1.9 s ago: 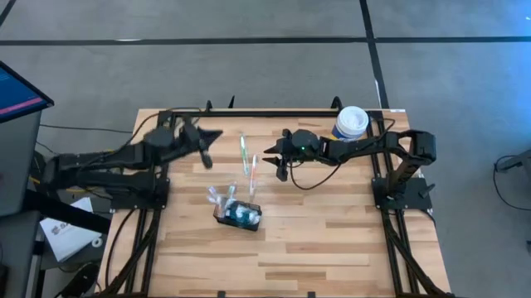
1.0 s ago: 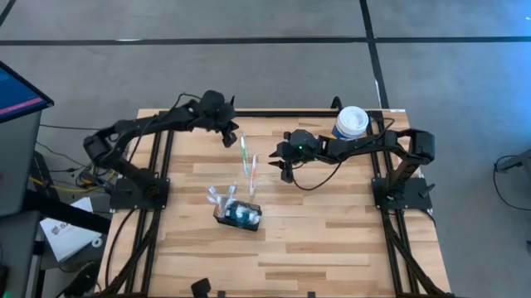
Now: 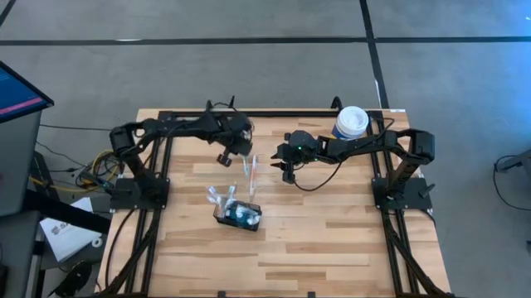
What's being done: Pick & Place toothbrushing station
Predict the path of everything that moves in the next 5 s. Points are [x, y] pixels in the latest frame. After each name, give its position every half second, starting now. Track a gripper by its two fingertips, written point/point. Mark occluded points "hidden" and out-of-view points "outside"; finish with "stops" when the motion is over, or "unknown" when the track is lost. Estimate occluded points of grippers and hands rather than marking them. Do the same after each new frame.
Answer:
wrapped green toothbrush: [244, 155] [244, 155] [244, 155] [244, 156] [244, 157] [245, 157] [245, 154] [245, 158] [242, 170] [239, 185] [237, 197]
robot's left gripper: [242, 148]/[242, 148] [245, 158]/[244, 158] [245, 160]/[242, 162] [248, 165]/[244, 167] [247, 167]/[243, 168] [246, 169]/[246, 169] [249, 163]/[249, 163] [255, 169]/[255, 169] [253, 183]/[253, 183] [248, 195]/[248, 195] [246, 209]/[246, 209]

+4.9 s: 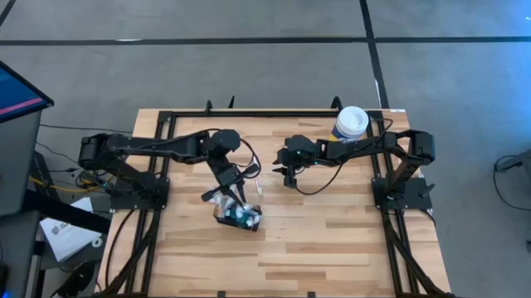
wrapped green toothbrush: [236, 196] [240, 199] [243, 201] [246, 200] [248, 205] [251, 208] stops
robot's left gripper: [246, 208]/[246, 208] [251, 210]/[251, 210] [249, 211]/[248, 211] [253, 207]/[251, 208] [253, 204]/[250, 206] [255, 198]/[249, 204] [252, 182]/[247, 190] [246, 181]/[241, 189] stops
robot's right gripper: [273, 170]/[273, 165] [273, 171]/[274, 165] [273, 171]/[274, 165] [273, 171]/[274, 165] [273, 171]/[274, 165] [273, 171]/[274, 165] [271, 167]/[270, 161] [270, 169]/[267, 164] [262, 177]/[258, 173] [263, 186]/[257, 184] [261, 188]/[256, 186]

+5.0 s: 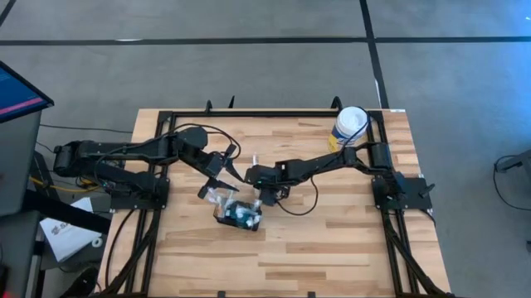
wrapped green toothbrush: [252, 212] [250, 218] [248, 223] [249, 220] [250, 217] stops
wrapped orange toothbrush: [257, 175] [256, 175] [256, 174] [259, 170] [262, 166] [264, 166] [260, 179] [258, 192] [253, 205] [247, 211] [247, 206]
robot's left gripper: [244, 184]/[240, 191] [244, 184]/[239, 191] [244, 184]/[239, 191] [244, 184]/[239, 191] [244, 184]/[239, 191] [244, 184]/[239, 191] [236, 179]/[231, 187] [229, 170]/[225, 178] [219, 165]/[216, 174] [210, 172]/[208, 180] [207, 174]/[206, 182]
robot's right gripper: [261, 188]/[256, 186] [259, 193]/[254, 191] [256, 192]/[255, 192] [257, 185]/[257, 185] [257, 176]/[257, 176] [257, 172]/[257, 172] [252, 184]/[252, 184] [244, 203]/[244, 203] [237, 218]/[237, 218] [241, 210]/[241, 210] [244, 202]/[244, 202]

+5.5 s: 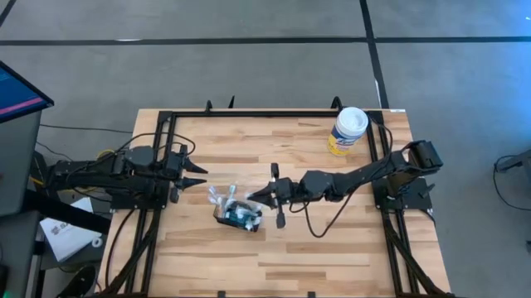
robot's right gripper: [247, 197]/[247, 197] [249, 197]/[249, 197] [254, 198]/[254, 198] [251, 202]/[251, 202] [250, 204]/[250, 204] [250, 205]/[250, 200] [250, 207]/[249, 196] [252, 205]/[251, 192] [269, 191]/[268, 180] [302, 176]/[302, 171] [316, 175]/[316, 171]

